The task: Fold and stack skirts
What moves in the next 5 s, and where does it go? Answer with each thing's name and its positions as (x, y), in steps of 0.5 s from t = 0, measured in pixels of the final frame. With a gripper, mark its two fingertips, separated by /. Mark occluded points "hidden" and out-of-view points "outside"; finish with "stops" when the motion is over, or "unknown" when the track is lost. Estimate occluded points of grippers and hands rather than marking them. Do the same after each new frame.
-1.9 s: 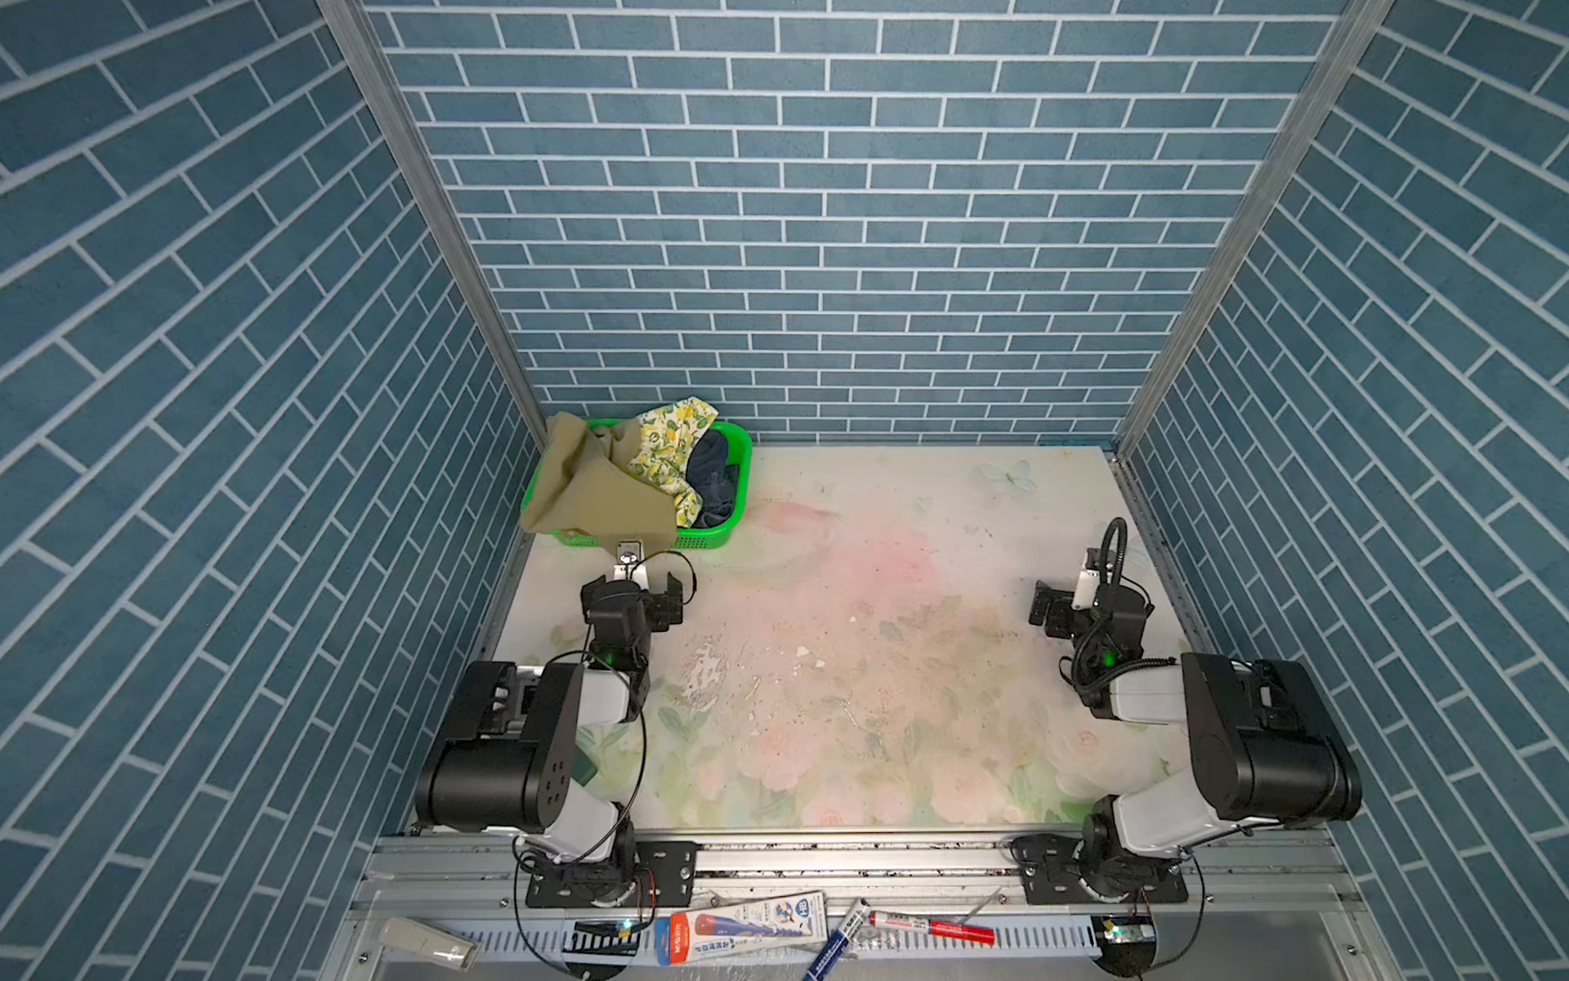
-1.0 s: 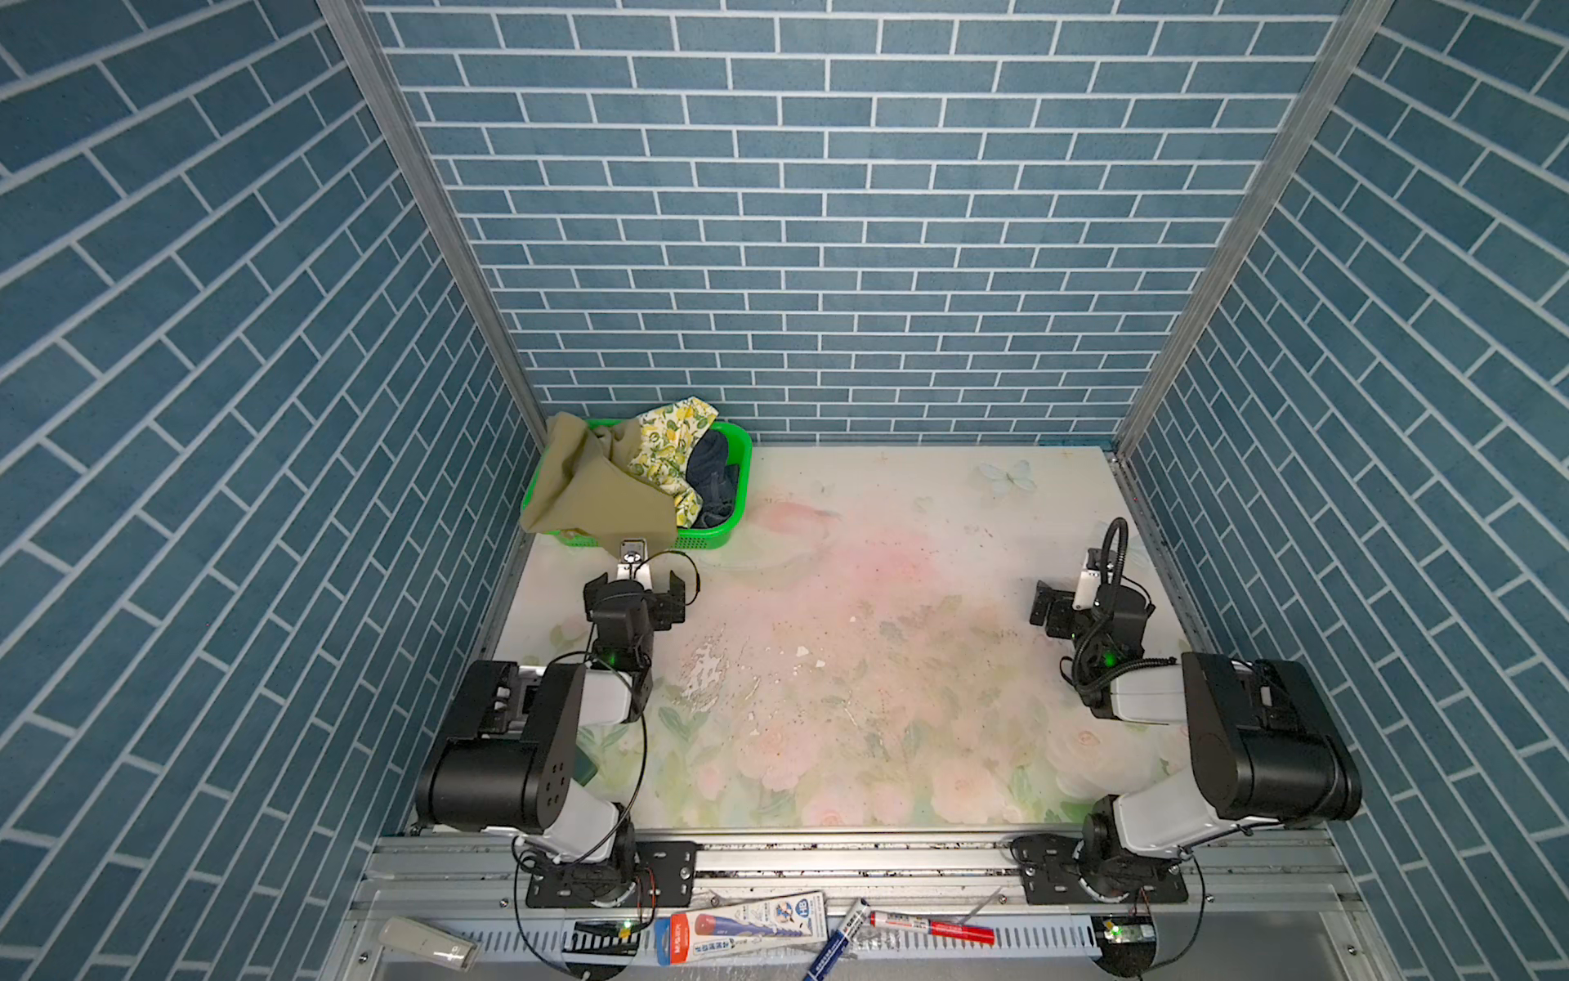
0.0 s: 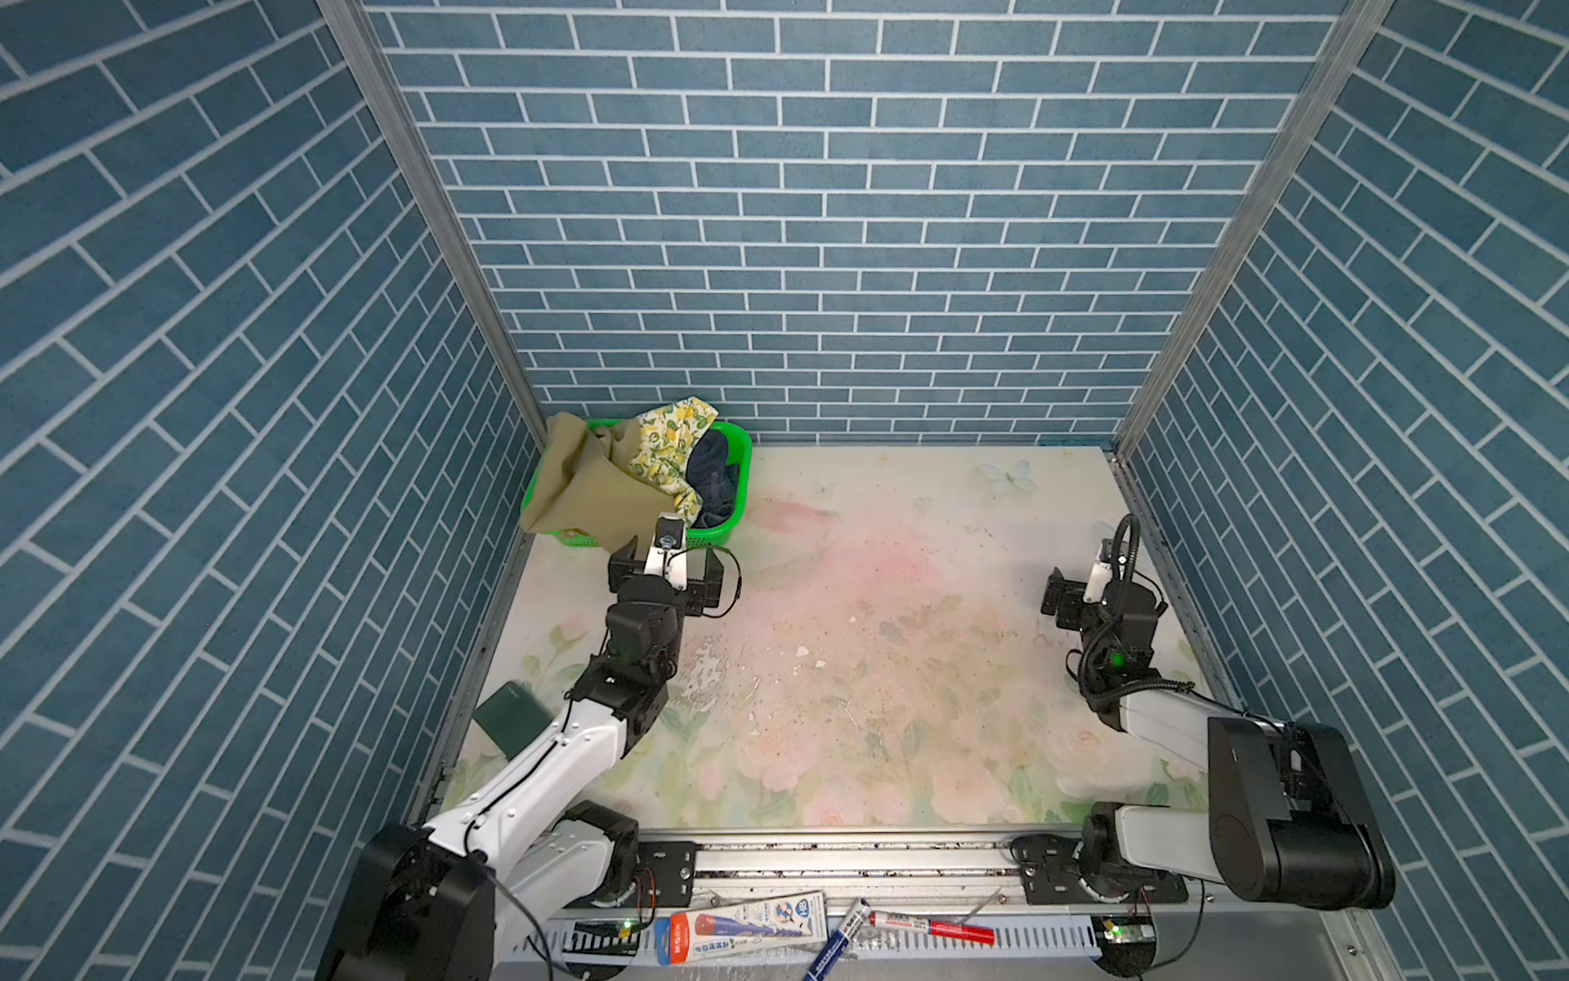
olive green skirt: (593, 488) (593, 488) (600, 482) (607, 477) (634, 446) (786, 452) (946, 540) (887, 579) stops
robot's left gripper: (639, 537)/(706, 545) (583, 511)/(651, 499) (594, 511)/(650, 493) (632, 479)/(633, 479) (647, 378)/(648, 378) (800, 299)/(801, 299) (852, 403)/(852, 403) (777, 475)/(832, 476) (784, 549)/(840, 564) (770, 562)/(827, 576) (763, 564)/(821, 576)
robot's right gripper: (1055, 572)/(1118, 581) (1039, 564)/(1096, 568) (958, 550)/(1009, 538) (943, 551)/(993, 536) (952, 501)/(1004, 500) (1026, 480)/(1074, 500) (1072, 482)/(1119, 508) (1035, 526)/(1078, 548) (1003, 576)/(1042, 595) (1014, 570)/(1014, 570) (1026, 482)/(1050, 492)

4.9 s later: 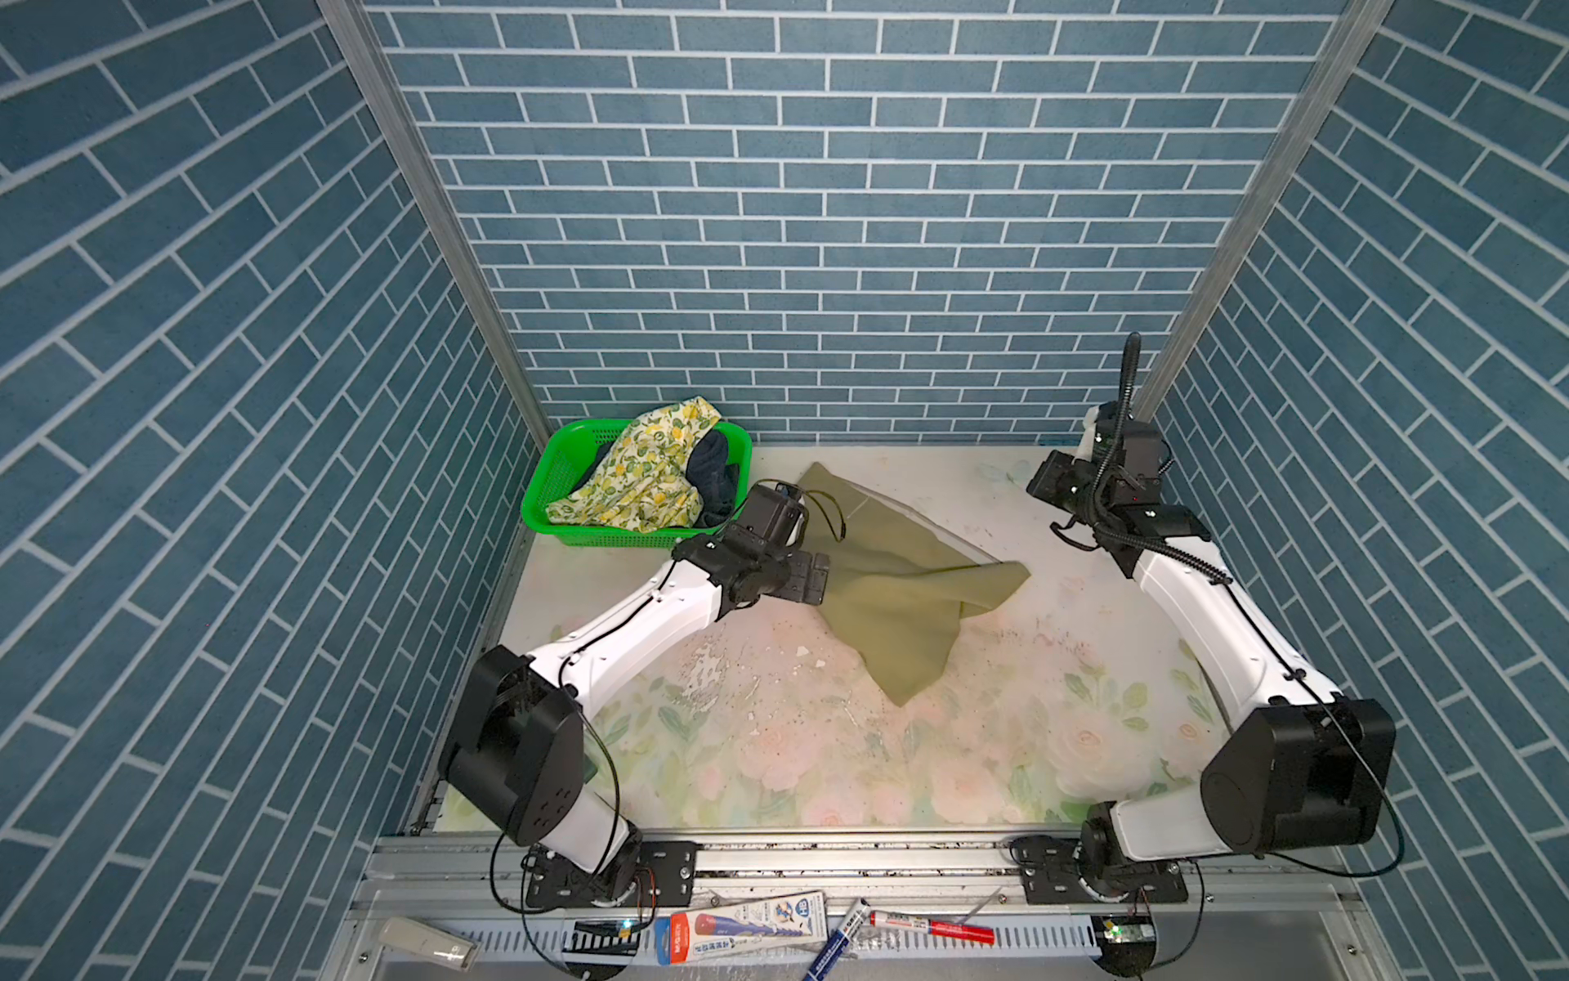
olive green skirt: (887, 579) (887, 579) (891, 575) (915, 559) (975, 505) (1009, 468) (987, 503) (965, 537) (961, 544) (963, 546) (967, 562)
robot's left gripper: (765, 563)/(823, 576) (760, 580)/(818, 589) (764, 580)/(821, 587) (759, 570)/(817, 577) (759, 572)/(817, 579) (757, 565)/(815, 571) (758, 567)/(816, 572) (797, 571)/(850, 585) (854, 569)/(901, 573) (909, 556)/(910, 556) (888, 525)/(888, 525)
robot's right gripper: (1041, 469)/(1044, 470) (994, 566)/(1033, 584) (996, 571)/(996, 571) (1022, 478)/(1023, 478) (1047, 391)/(1047, 391) (1009, 312)/(1010, 312) (952, 379)/(971, 383) (981, 453)/(1021, 467) (1007, 520)/(1044, 537) (1008, 538)/(1044, 555) (1008, 539)/(1042, 558)

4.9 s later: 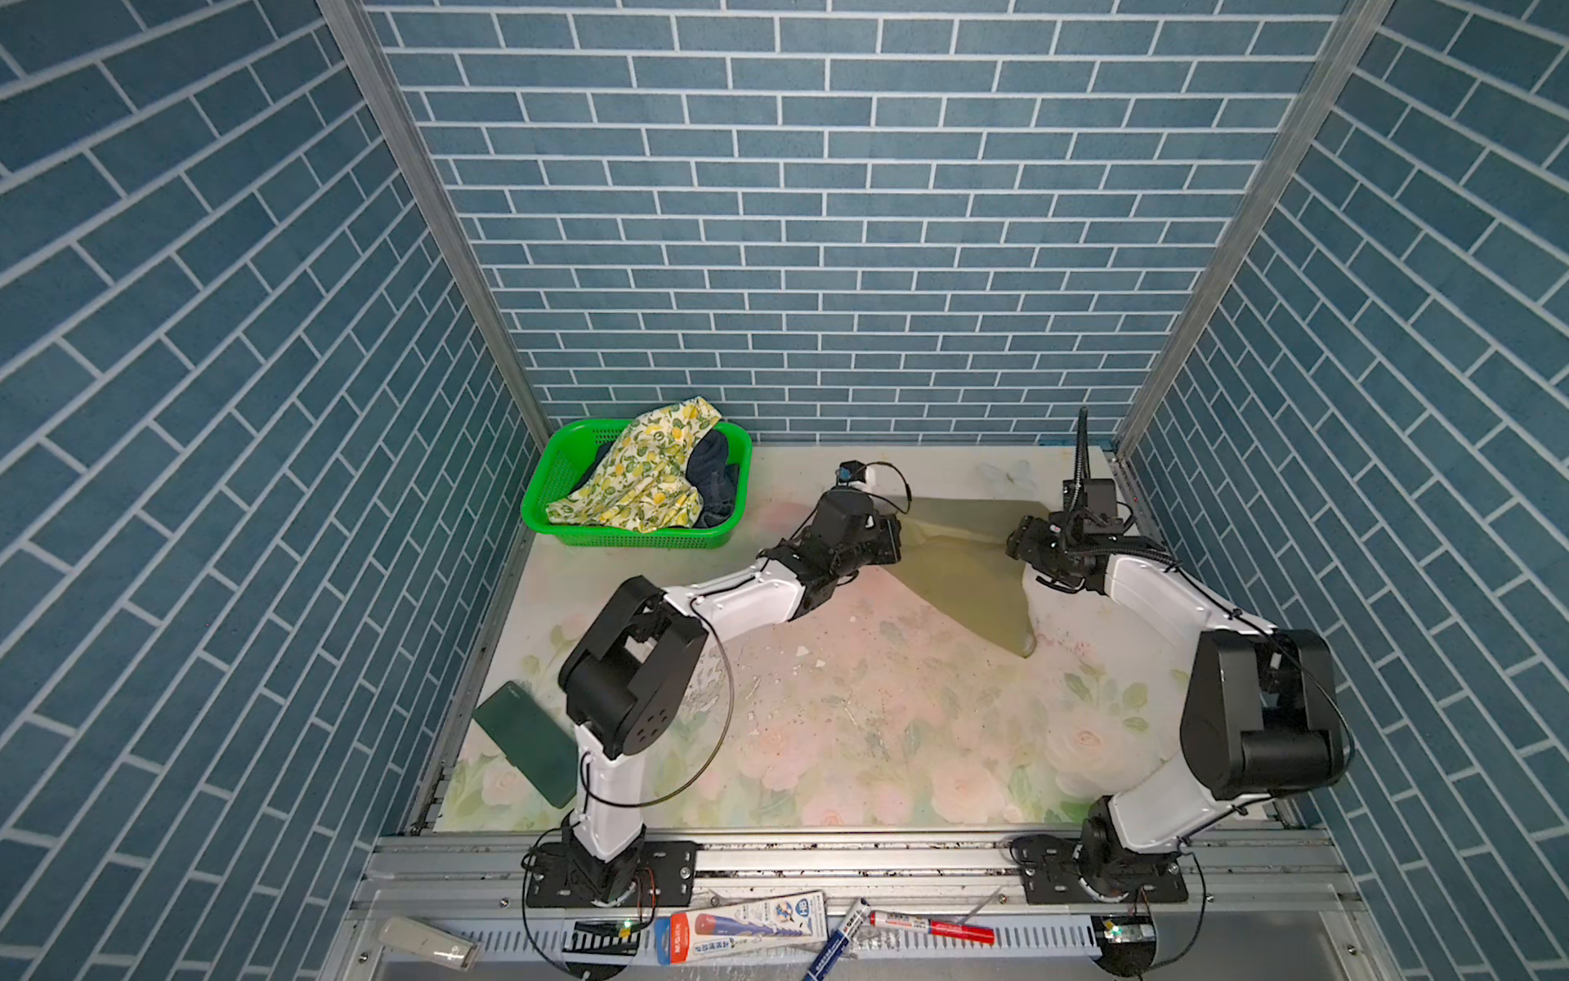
olive green skirt: (968, 562) (959, 564) (949, 566) (946, 567) (953, 562) (936, 550) (933, 576) (934, 591) (934, 589) (934, 589) (920, 597)
robot's left gripper: (896, 525)/(897, 524) (833, 577)/(834, 577) (833, 576)/(834, 576) (833, 576)/(834, 576) (838, 533)/(839, 533) (814, 489)/(815, 489) (824, 484)/(827, 484) (785, 494)/(833, 490) (789, 635)/(833, 641) (819, 665)/(844, 667) (810, 654)/(810, 654)
robot's right gripper: (1010, 539)/(1044, 558) (1016, 534)/(1045, 557) (1019, 567)/(1041, 592) (1022, 579)/(1023, 581) (1053, 529)/(1053, 530) (1128, 452)/(1129, 453) (1061, 402)/(1064, 404) (1019, 460)/(1060, 482) (1018, 589)/(1062, 613) (1017, 613)/(1060, 638) (1017, 612)/(1061, 637)

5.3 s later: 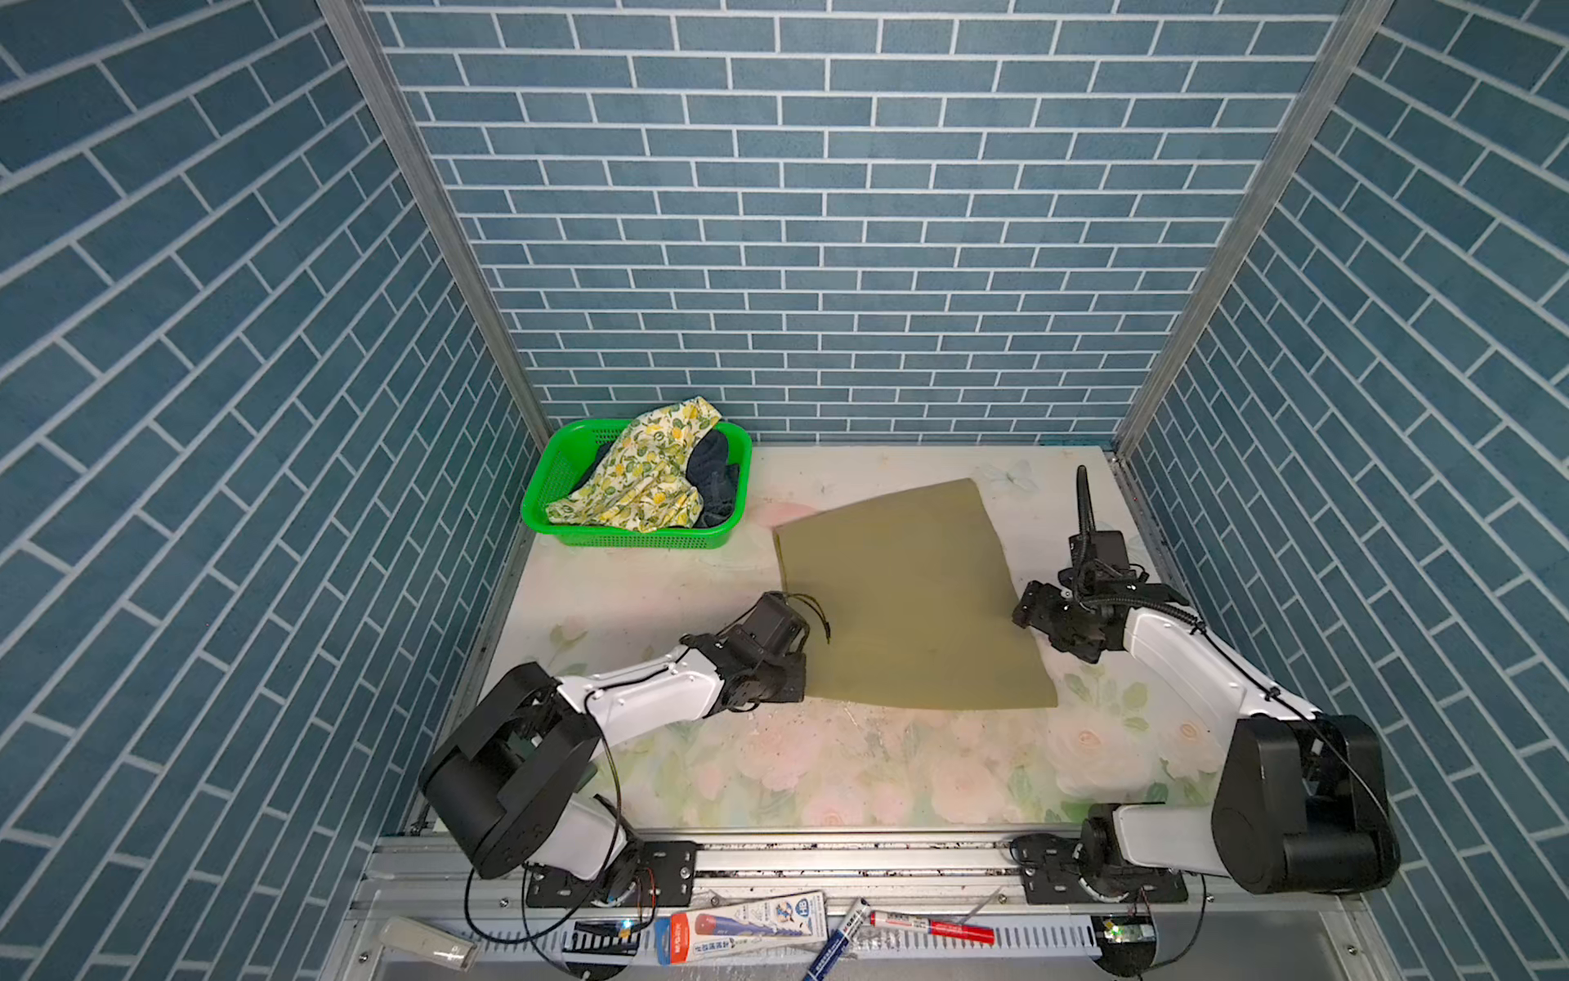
robot's left gripper: (791, 682)/(792, 682) (816, 714)/(816, 715) (929, 693)/(938, 696) (839, 676)/(890, 696) (770, 618)/(819, 627) (765, 614)/(806, 618) (787, 613)/(789, 613) (777, 628)/(777, 628) (774, 658)/(782, 659) (771, 586)/(812, 591) (800, 598)/(801, 598)
robot's right gripper: (1015, 614)/(1059, 638) (996, 569)/(1037, 592) (1031, 497)/(1072, 523) (1052, 544)/(1097, 574) (1042, 613)/(1084, 645) (1034, 632)/(1074, 664) (1027, 633)/(1061, 664) (1030, 623)/(1040, 632) (1028, 569)/(1042, 578) (1029, 621)/(1071, 651) (1027, 633)/(1062, 662)

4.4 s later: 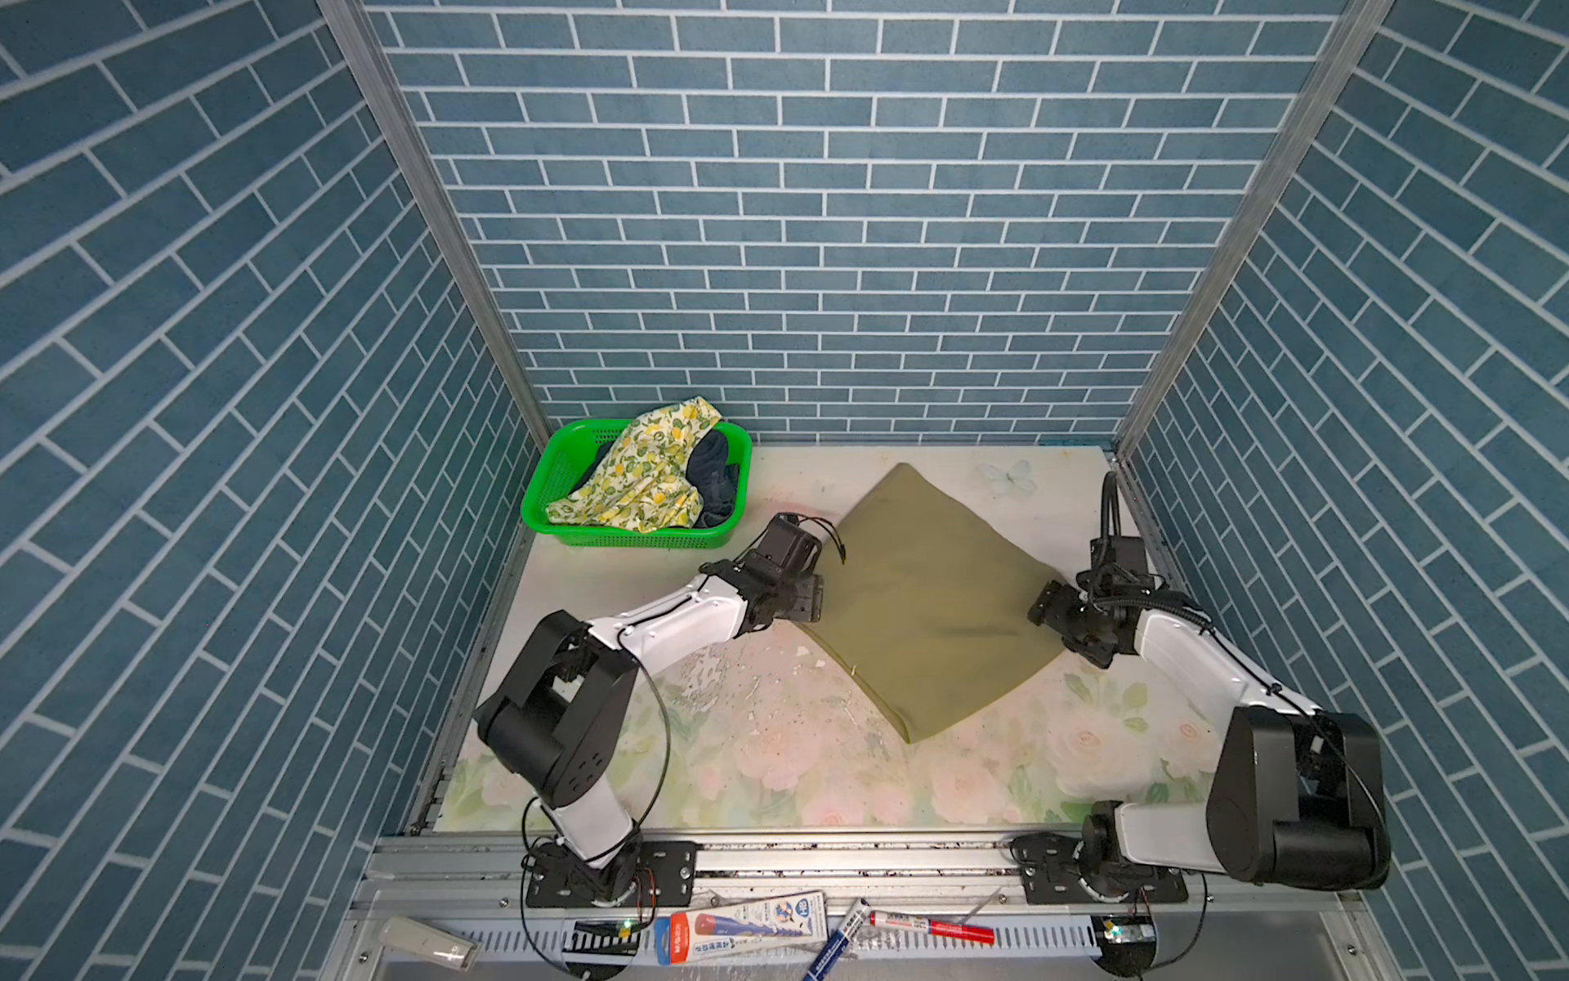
robot's left gripper: (772, 590)/(814, 595) (799, 599)/(799, 599) (785, 625)/(786, 625) (778, 666)/(779, 666) (790, 683)/(818, 686) (767, 641)/(811, 645) (759, 628)/(802, 631) (755, 630)/(797, 632) (769, 638)/(808, 638) (785, 632)/(807, 632) (780, 631)/(791, 631)
robot's right gripper: (1031, 613)/(1074, 643) (1026, 632)/(1062, 660) (1033, 635)/(1062, 660) (1033, 602)/(1034, 602) (1025, 530)/(1058, 551) (1005, 623)/(1039, 645) (1009, 658)/(1010, 659) (1027, 623)/(1045, 633) (1024, 637)/(1054, 654) (1028, 639)/(1029, 639) (1030, 627)/(1030, 627)

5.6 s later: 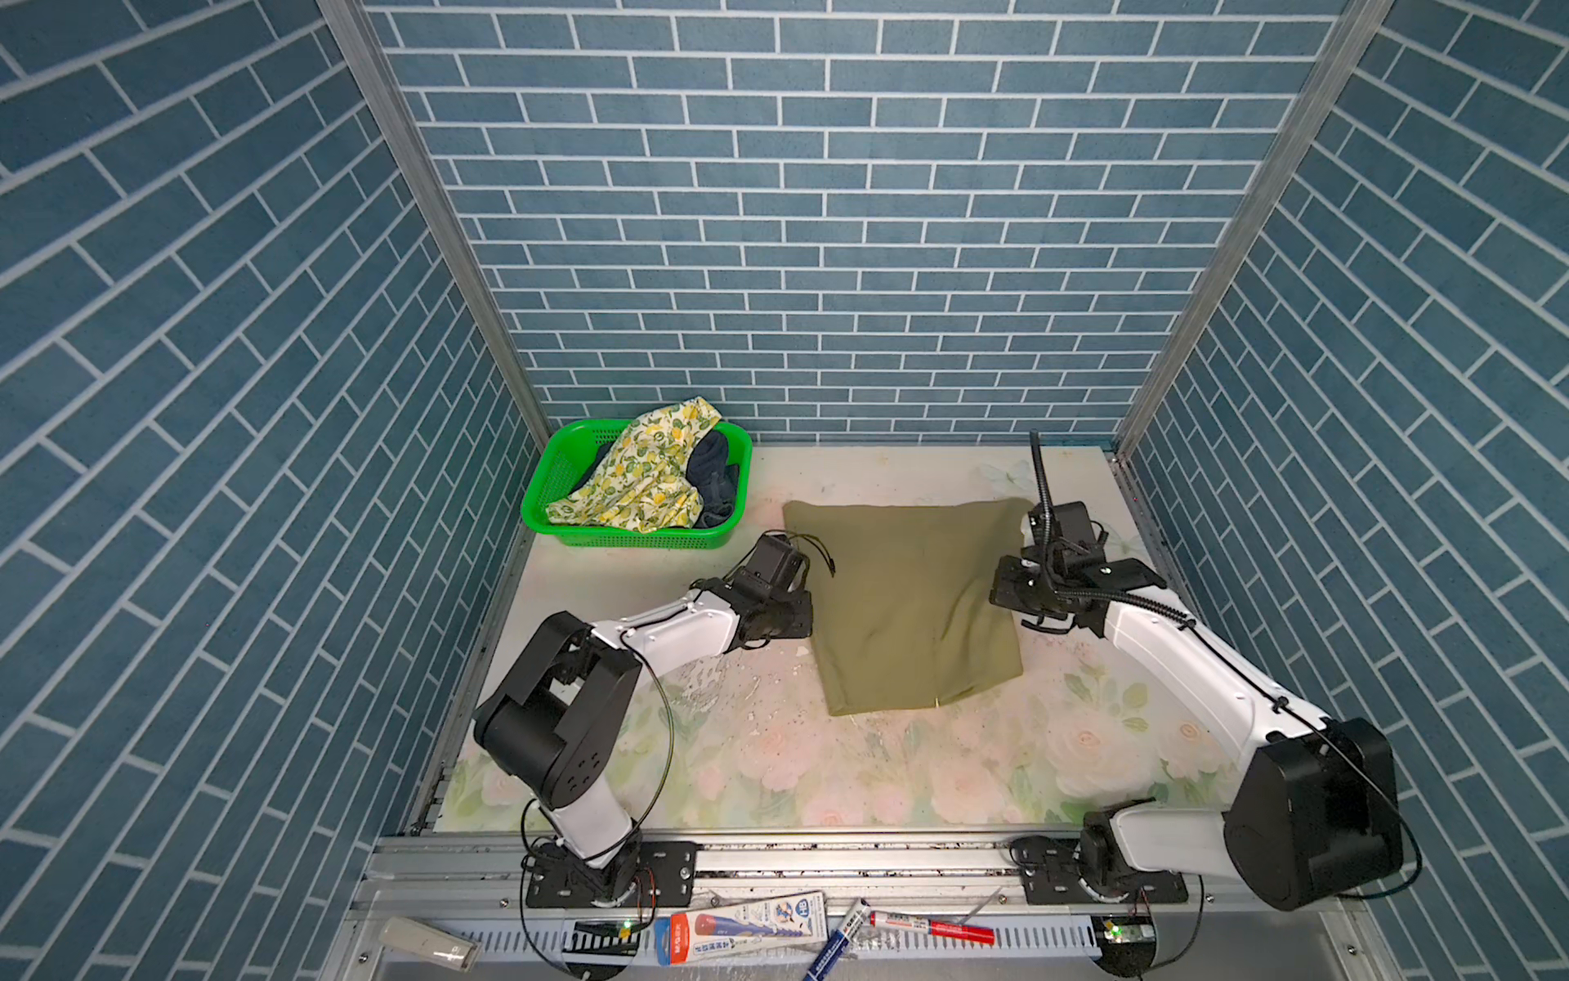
olive green skirt: (910, 601) (873, 601) (866, 600) (870, 598) (870, 598) (870, 598) (870, 598) (873, 596) (869, 592) (856, 595) (849, 600)
robot's left gripper: (791, 617)/(808, 616) (765, 626)/(778, 624) (750, 646)/(764, 642) (794, 625)/(824, 623) (823, 640)/(851, 641) (826, 654)/(853, 654) (834, 661)/(848, 661) (840, 653)/(842, 653) (847, 666)/(849, 666) (836, 686)/(838, 686) (799, 714)/(822, 710)
robot's right gripper: (999, 586)/(999, 587) (882, 572)/(883, 572) (832, 575)/(870, 575) (937, 585)/(973, 602) (956, 570)/(986, 591) (957, 569)/(980, 593) (963, 564)/(968, 572) (974, 534)/(974, 534) (970, 483)/(971, 483) (899, 459)/(899, 459) (833, 475)/(861, 487)

